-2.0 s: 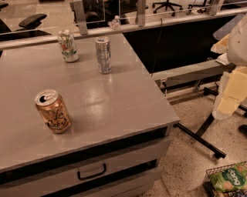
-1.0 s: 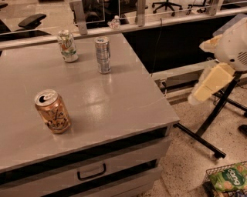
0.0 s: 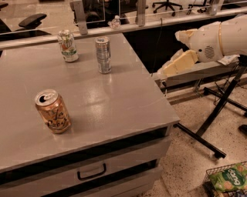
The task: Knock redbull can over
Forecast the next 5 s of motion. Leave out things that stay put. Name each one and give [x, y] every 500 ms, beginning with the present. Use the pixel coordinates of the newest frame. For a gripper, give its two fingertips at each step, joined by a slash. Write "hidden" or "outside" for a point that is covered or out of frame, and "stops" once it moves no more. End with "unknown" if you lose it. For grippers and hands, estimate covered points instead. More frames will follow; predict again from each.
silver and blue Red Bull can: [103, 55] [103, 55] [103, 55] [103, 55] [103, 55] [103, 55] [102, 55] [104, 55] [107, 51] [111, 47] [116, 46]
robot gripper with yellow fingers: [158, 77]/[176, 35] [147, 77]/[167, 39] [129, 78]/[150, 42] [113, 77]/[134, 43] [100, 75]/[122, 44] [91, 70]/[111, 41] [86, 61]/[98, 44] [91, 56]/[97, 45] [94, 53]/[100, 40] [98, 51]/[103, 35] [104, 52]/[108, 34]

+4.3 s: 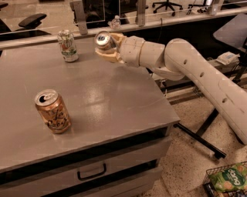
silver and blue Red Bull can: [109, 48] [114, 46] [119, 45] [121, 47] [116, 58] [111, 68] [109, 75] [111, 77] [113, 80] [115, 81] [116, 84]
robot gripper with yellow fingers: [96, 51]/[102, 36] [102, 52]/[107, 34] [108, 53]/[111, 33] [112, 57]/[112, 38] [113, 69]/[106, 53] [114, 82]/[99, 69] [115, 88]/[95, 77] [117, 90]/[98, 79] [119, 92]/[101, 81] [125, 94]/[103, 83] [135, 94]/[97, 78]

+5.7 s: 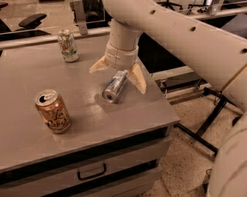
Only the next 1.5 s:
robot gripper with yellow fingers: [144, 93]/[90, 72] [145, 92]/[92, 69] [146, 90]/[93, 66] [159, 79]/[110, 39]

